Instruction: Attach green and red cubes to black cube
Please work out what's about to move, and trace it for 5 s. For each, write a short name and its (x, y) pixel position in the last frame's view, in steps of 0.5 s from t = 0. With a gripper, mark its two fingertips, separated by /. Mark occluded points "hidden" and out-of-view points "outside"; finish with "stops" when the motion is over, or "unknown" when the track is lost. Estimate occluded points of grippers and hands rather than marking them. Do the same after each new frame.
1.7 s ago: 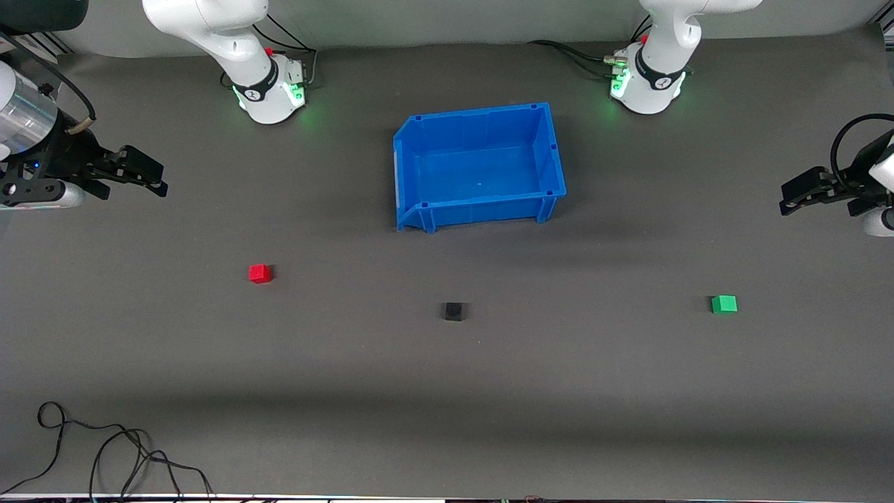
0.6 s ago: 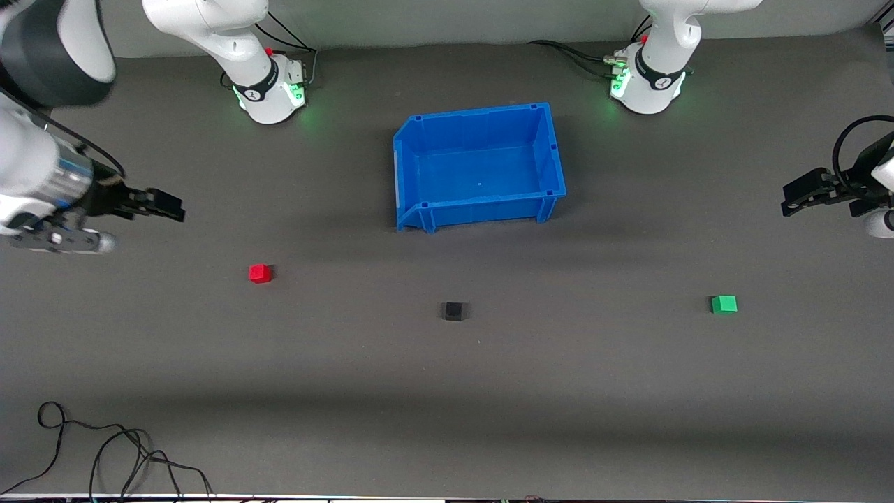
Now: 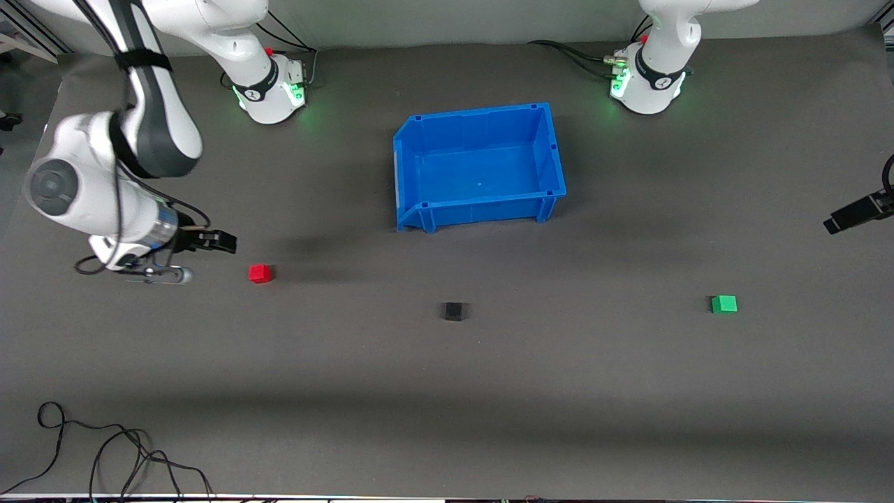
red cube: (260, 274) (260, 274) (260, 274) (260, 274) (258, 272) (260, 273) (287, 289) (353, 303) (390, 304) (411, 306) (423, 308)
green cube: (724, 303) (724, 303) (724, 303) (724, 303) (724, 303) (724, 303) (724, 304) (724, 308) (718, 317) (676, 329) (613, 321)
robot's left gripper: (830, 228)/(883, 208) (824, 253)/(848, 209) (798, 291)/(801, 247) (771, 304)/(765, 264) (752, 321)/(744, 283) (738, 326)/(731, 289) (729, 324)/(723, 292) (726, 317)/(724, 303) (726, 324)/(722, 309) (677, 341)/(673, 325) (600, 336)/(598, 321)
robot's right gripper: (197, 248)/(234, 250) (229, 270)/(262, 272) (239, 275)/(268, 277) (246, 280)/(271, 282) (251, 282)/(266, 283) (248, 280)/(262, 283) (284, 291)/(296, 301) (343, 301)/(349, 316) (386, 299)/(390, 314) (405, 304)/(407, 319) (421, 306)/(422, 321)

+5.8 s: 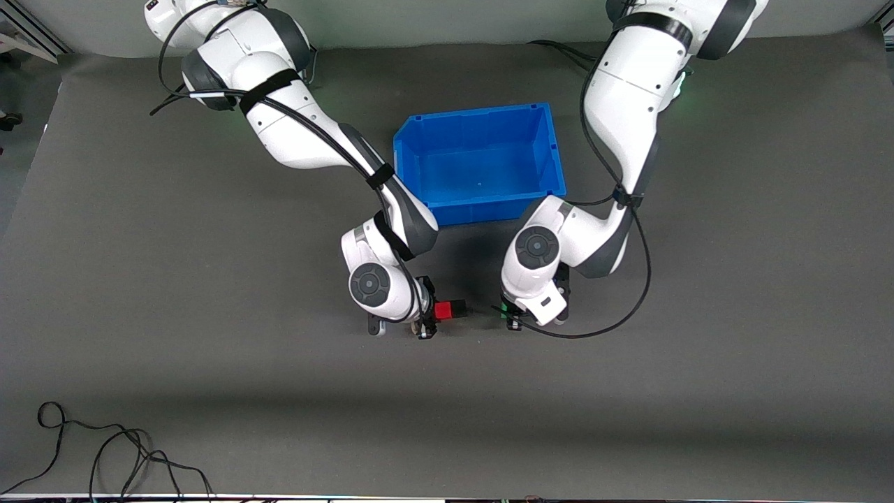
green cube: (508, 309) (499, 310) (494, 310) stops
robot's left gripper: (512, 319)/(513, 305) (500, 320)/(501, 306) (495, 319)/(497, 305) (493, 316)/(495, 303) (492, 318)/(494, 304) (491, 326)/(494, 295) (520, 351)/(521, 313) (615, 377)/(620, 334) (734, 356)/(754, 315) (843, 284)/(880, 248) (861, 238)/outside
robot's right gripper: (436, 306)/(436, 321) (437, 306)/(438, 321) (441, 308)/(441, 324) (448, 308)/(448, 324) (452, 307)/(452, 322) (452, 305)/(452, 323) (436, 298)/(440, 335) (386, 288)/(401, 327) (344, 266)/(371, 300) (295, 257)/(328, 286) (232, 239)/(275, 256)

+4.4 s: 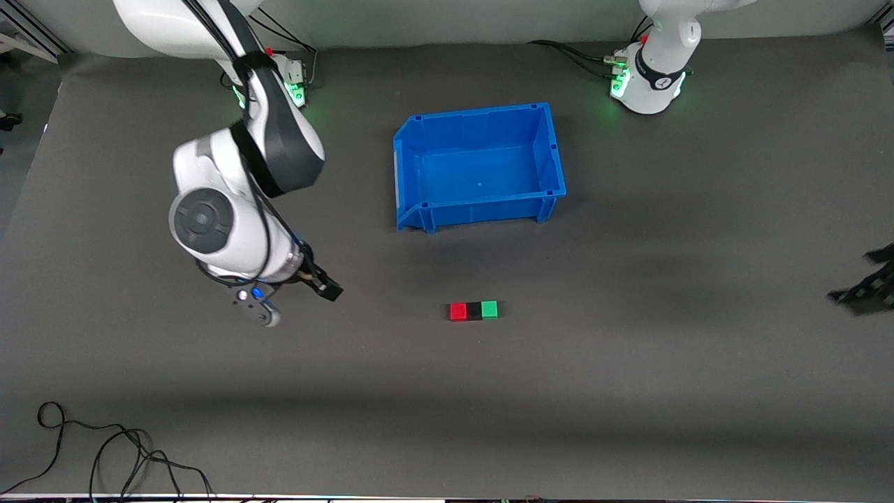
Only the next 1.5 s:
robot's left gripper: (833, 296)/(868, 259) (864, 239)/outside (817, 237)/(869, 213) (802, 220)/(865, 215)
robot's right gripper: (301, 258)/(334, 288) (240, 239)/(281, 261) (179, 230)/(226, 238) (132, 203)/(183, 211)

